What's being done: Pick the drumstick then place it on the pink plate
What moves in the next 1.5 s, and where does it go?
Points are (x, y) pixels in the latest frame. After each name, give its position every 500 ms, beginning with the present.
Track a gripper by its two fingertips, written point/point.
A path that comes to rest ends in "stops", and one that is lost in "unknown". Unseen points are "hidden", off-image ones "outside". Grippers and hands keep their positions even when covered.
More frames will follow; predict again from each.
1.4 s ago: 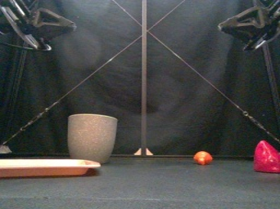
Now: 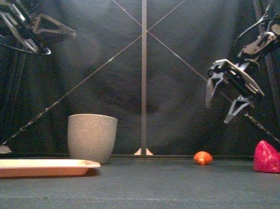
left gripper: (75, 35)/(75, 33) (75, 34)/(75, 33) (75, 33)/(75, 31) (76, 28)/(75, 27)
right gripper: (208, 107)/(226, 122) (197, 131)/(220, 142) (190, 148)/(214, 154) (192, 154)/(216, 158)

